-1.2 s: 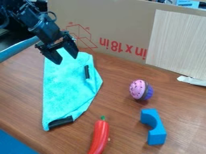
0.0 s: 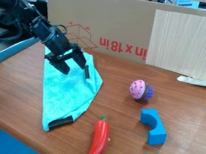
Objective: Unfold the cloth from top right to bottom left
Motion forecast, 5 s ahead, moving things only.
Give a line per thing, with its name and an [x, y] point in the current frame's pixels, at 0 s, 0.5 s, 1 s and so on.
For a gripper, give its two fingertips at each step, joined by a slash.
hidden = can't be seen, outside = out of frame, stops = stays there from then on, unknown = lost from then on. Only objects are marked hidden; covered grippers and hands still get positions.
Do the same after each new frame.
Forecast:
turquoise cloth: [68, 85] [68, 85] [68, 85] [69, 85] [70, 85] [71, 85] [71, 85] [71, 85] [66, 84] [59, 83] [55, 83]
black robot gripper: [67, 74]/[83, 68] [71, 76]/[87, 71] [75, 77]/[91, 72] [80, 78]/[93, 73] [86, 78]/[94, 75] [85, 75]/[90, 73] [79, 69]/[83, 67] [56, 69]/[60, 67] [33, 71]/[36, 69] [14, 72]/[18, 70] [9, 74]/[13, 72]

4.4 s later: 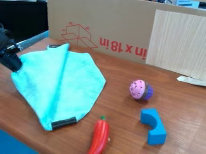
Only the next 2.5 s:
turquoise cloth: [60, 84] [56, 83] [52, 83] [48, 81] [44, 80] [40, 78]
black robot gripper: [15, 72]/[19, 69] [10, 74]/[14, 71] [4, 76]/[9, 73] outside outside outside

